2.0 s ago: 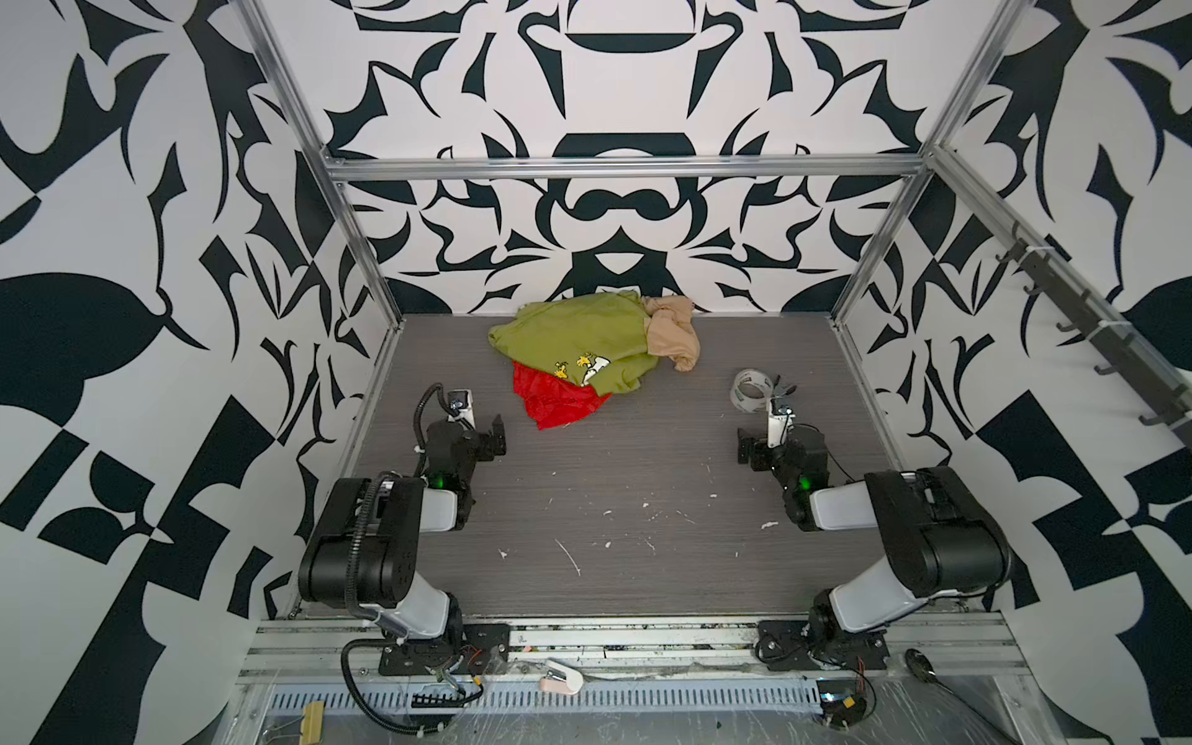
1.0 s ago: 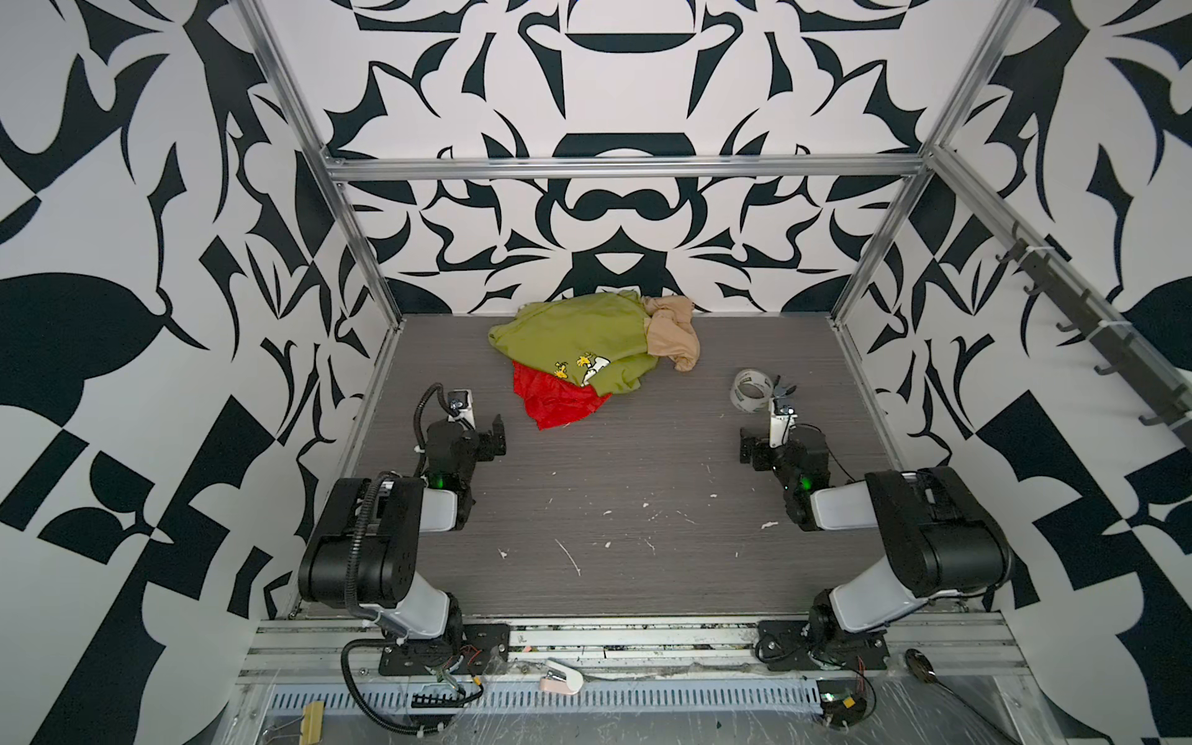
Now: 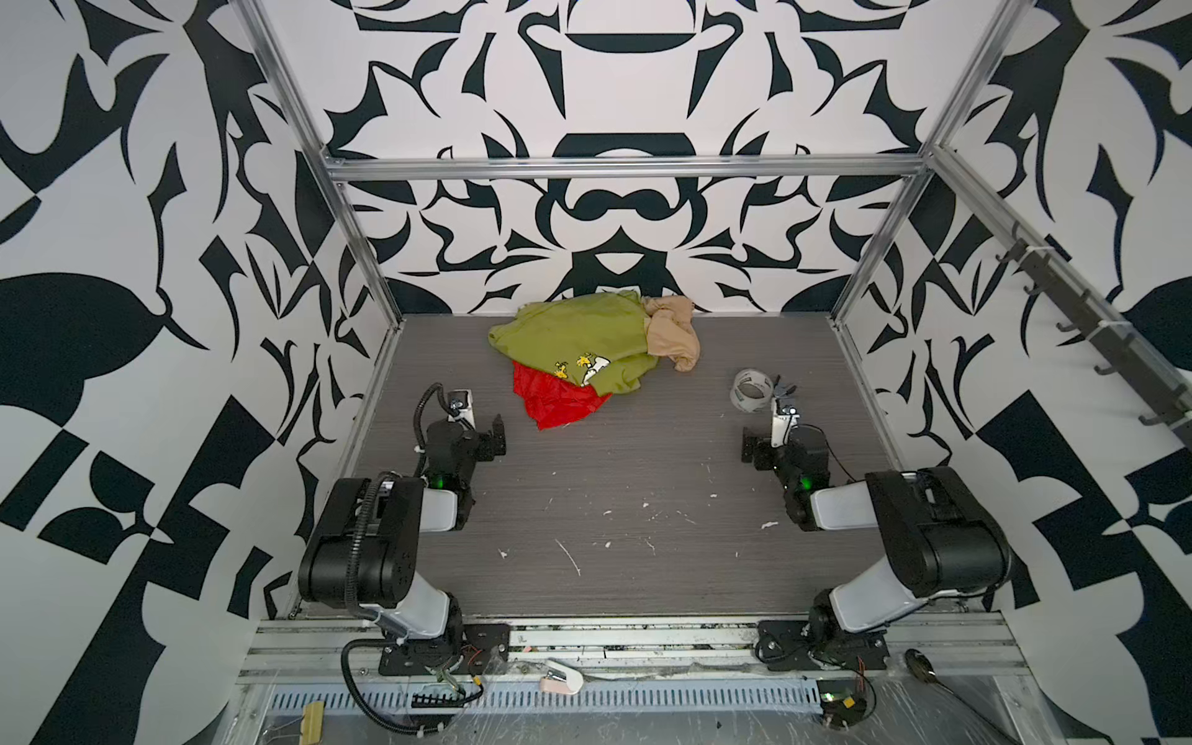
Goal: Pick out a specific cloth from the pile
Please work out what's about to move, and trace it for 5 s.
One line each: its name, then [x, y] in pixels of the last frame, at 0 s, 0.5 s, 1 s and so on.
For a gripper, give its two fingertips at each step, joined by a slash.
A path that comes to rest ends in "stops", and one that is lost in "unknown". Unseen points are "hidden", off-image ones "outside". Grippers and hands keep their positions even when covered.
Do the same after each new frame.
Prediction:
robot's left gripper: [453, 419]/[497, 417] [453, 419]/[497, 417] [453, 419]/[497, 417] [445, 418]/[491, 415] [439, 399]/[486, 393] [471, 394]/[511, 378] [497, 398]/[530, 379] [509, 404]/[527, 390] [500, 399]/[516, 384] [505, 411]/[518, 395] [509, 403]/[520, 388]
robot's right gripper: [745, 429]/[789, 427] [746, 429]/[790, 428] [746, 429]/[790, 428] [746, 429]/[790, 427] [754, 415]/[799, 414] [732, 397]/[773, 394] [687, 406]/[724, 397] [655, 413]/[689, 400] [638, 410]/[671, 395] stops

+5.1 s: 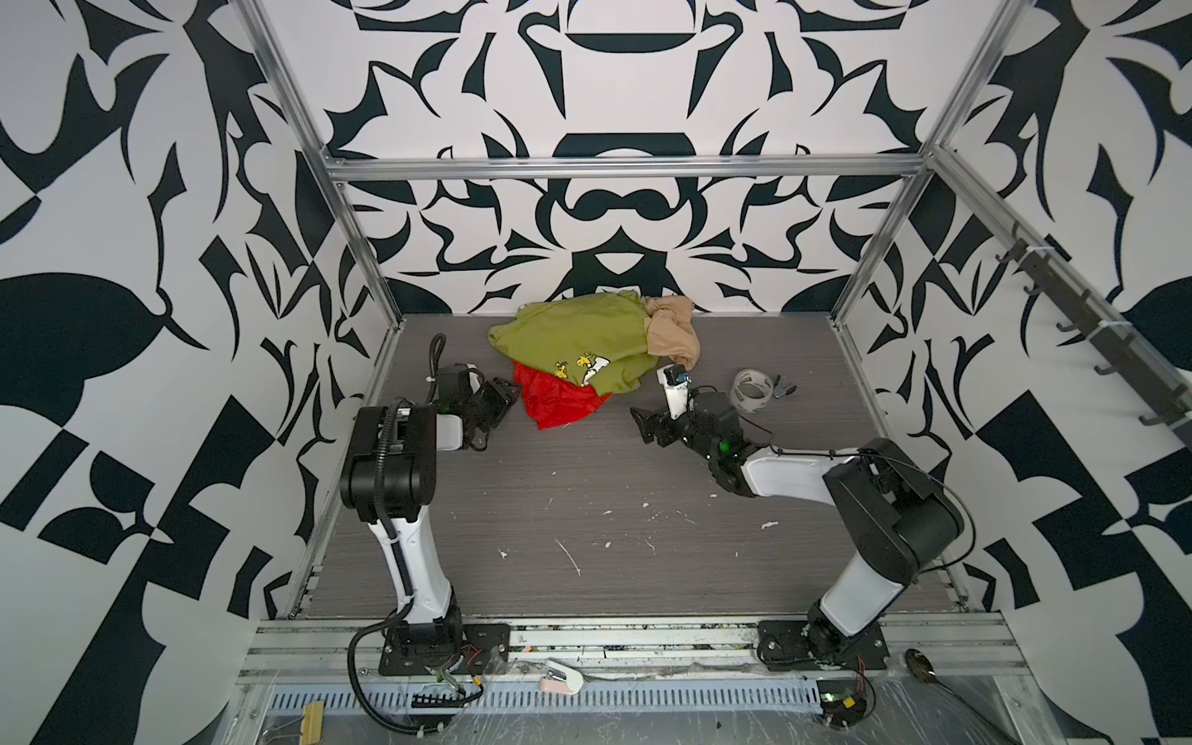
robot's left gripper: [510, 402]/[522, 387] [520, 398]/[530, 385] [529, 396]/[532, 392] [532, 394]/[532, 393] [530, 379]/[530, 379] [534, 367]/[534, 366] [536, 350]/[536, 350] [540, 332]/[541, 332] [545, 320]/[545, 320] [544, 310]/[544, 310] [541, 299]/[541, 298]

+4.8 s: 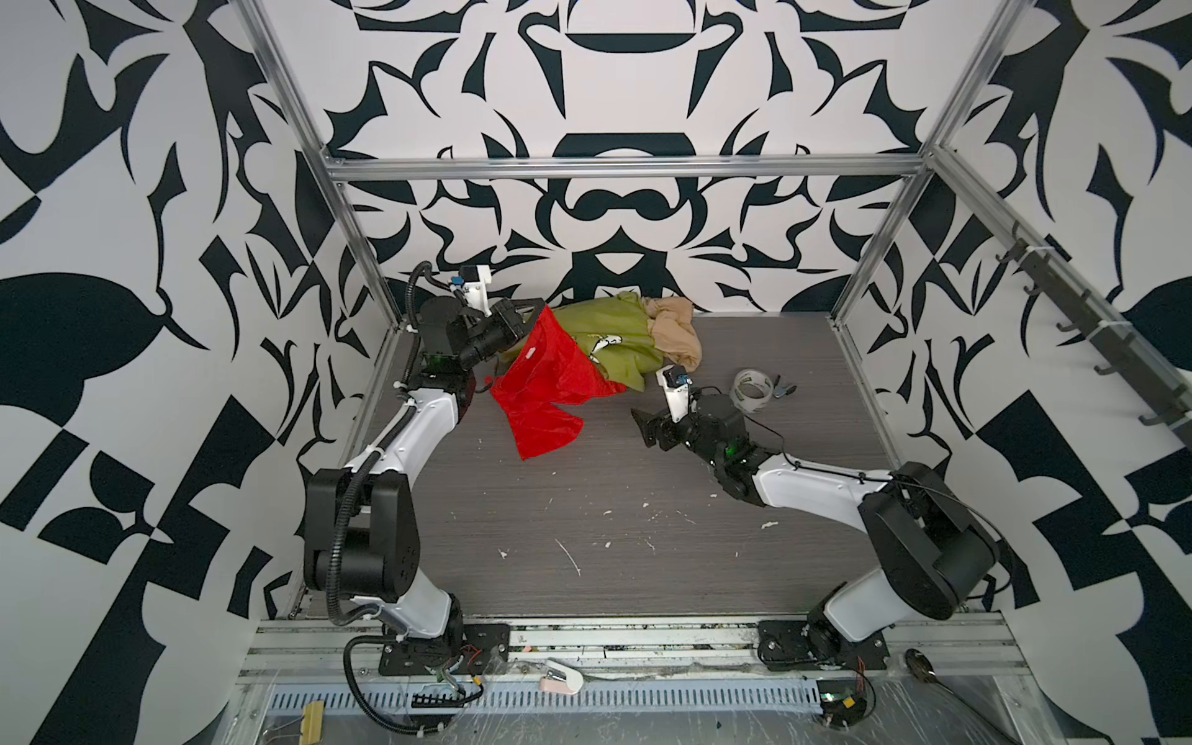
red cloth: [548, 384] [544, 393] [542, 397] [542, 397] [542, 395] [543, 393] [545, 393] [552, 390] [566, 401] [582, 415] [589, 422]
robot's left gripper: [541, 302]/[542, 301] [540, 297]/[540, 297] [539, 296]/[539, 296] [537, 287]/[538, 287] [534, 278]/[535, 278] [537, 276]/[537, 276] [542, 276]/[542, 276] [555, 281]/[555, 281] [568, 265]/[568, 265] [594, 272]/[595, 272] [617, 279]/[618, 279]
robot's right gripper: [632, 411]/[666, 392] [632, 408]/[666, 389] [632, 406]/[667, 386] [628, 406]/[662, 384] [626, 407]/[661, 383] [621, 412]/[655, 385] [614, 414]/[647, 383] [607, 405]/[640, 372] [601, 396]/[638, 363] [610, 391]/[653, 355] [596, 399]/[643, 360]

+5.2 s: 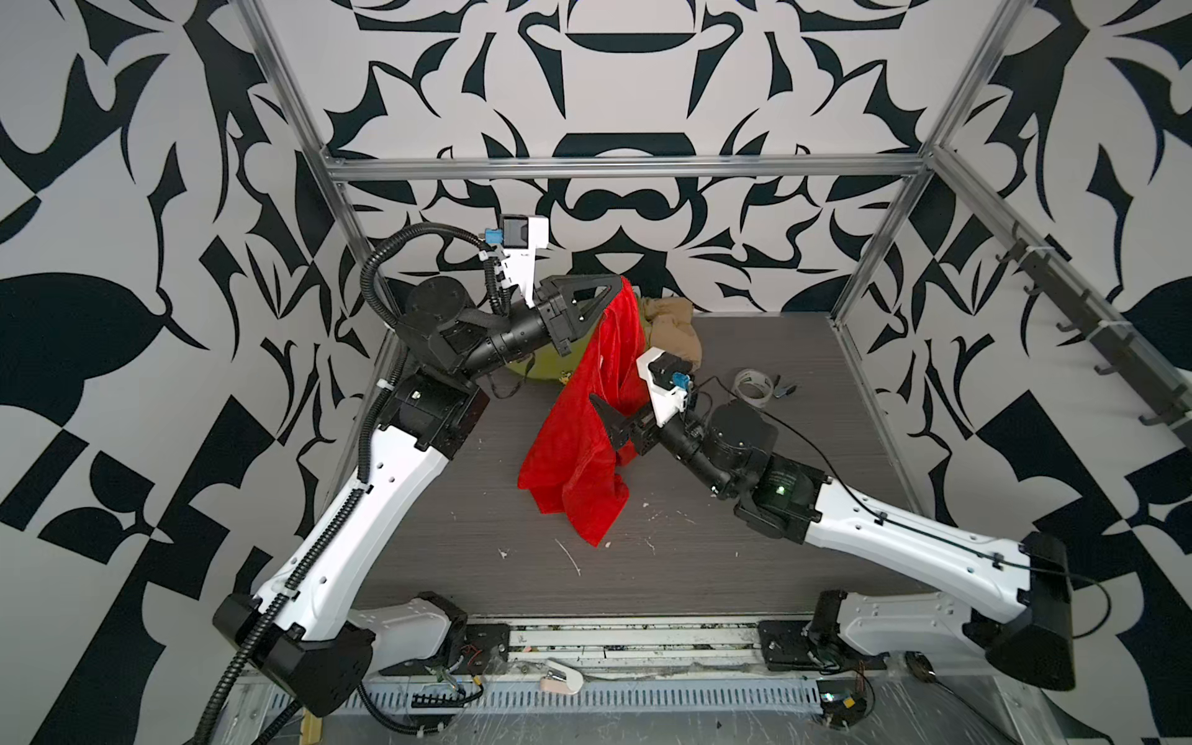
red cloth: [589, 423] [587, 425] [589, 420] [594, 426] [594, 467] [591, 487] [596, 495] [605, 491] [603, 498] [596, 510] [594, 516]
robot's left gripper: [621, 280]/[621, 281] [626, 283]/[627, 284] [622, 276]/[623, 276] [637, 284]/[638, 284] [624, 339]/[625, 340] [617, 354]/[618, 355] [616, 372]/[617, 372] [624, 356]/[624, 356] [615, 380]/[616, 380] [595, 419]/[596, 419] [578, 444]/[579, 444]
robot's right gripper: [591, 394]/[640, 357] [595, 380]/[618, 363] [602, 369]/[604, 367] [604, 374]/[606, 372] [598, 444]/[599, 442] [583, 457]/[584, 455] [612, 455]/[613, 453] [641, 435]/[643, 434] [638, 454]/[639, 452] [627, 487]/[629, 485] [632, 521]/[645, 498]

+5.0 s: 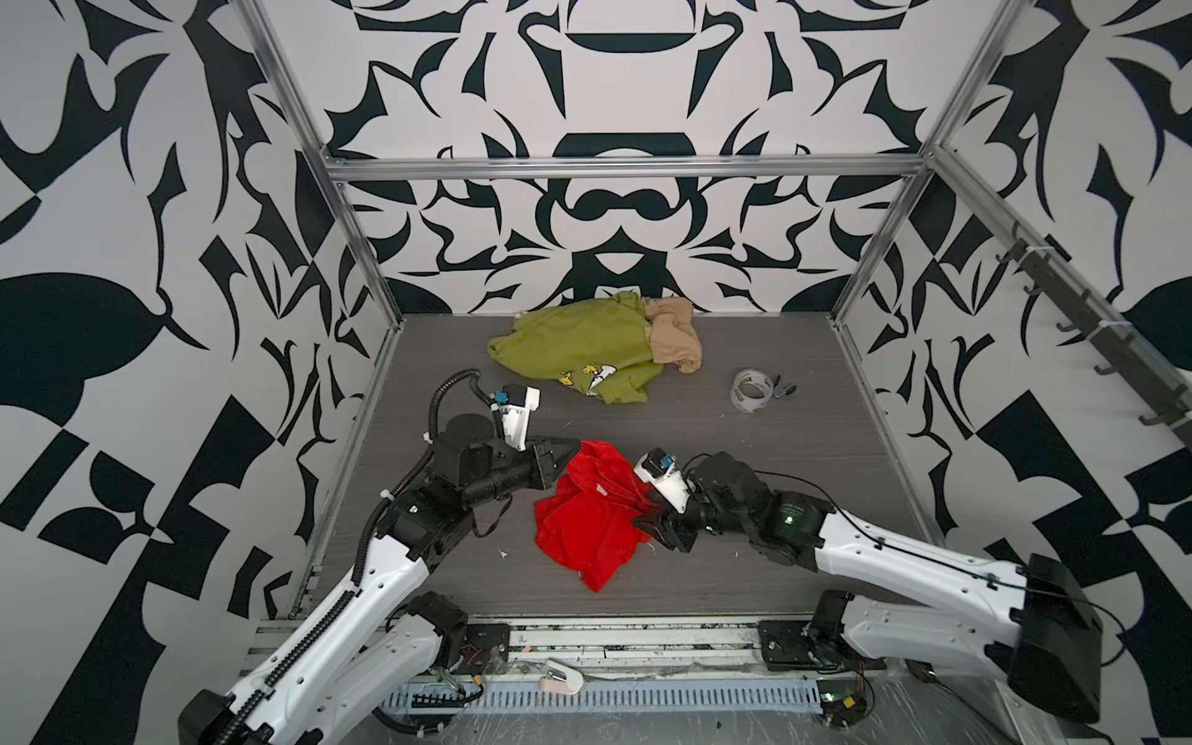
robot's left gripper: [578, 444]/[579, 444] [566, 488]/[567, 488] [551, 516]/[552, 516] [539, 515]/[540, 515] [527, 506]/[545, 504] [527, 489]/[551, 486] [491, 464]/[538, 460] [454, 444]/[500, 448] [458, 427]/[503, 429] stops
robot's right gripper: [632, 521]/[645, 498] [630, 497]/[643, 473] [600, 491]/[612, 468] [583, 474]/[595, 453] [581, 498]/[591, 477] [584, 541]/[592, 519] [598, 495]/[621, 461] [725, 435]/[764, 423] [745, 437]/[792, 434] [755, 427]/[802, 429] [753, 427]/[800, 429]

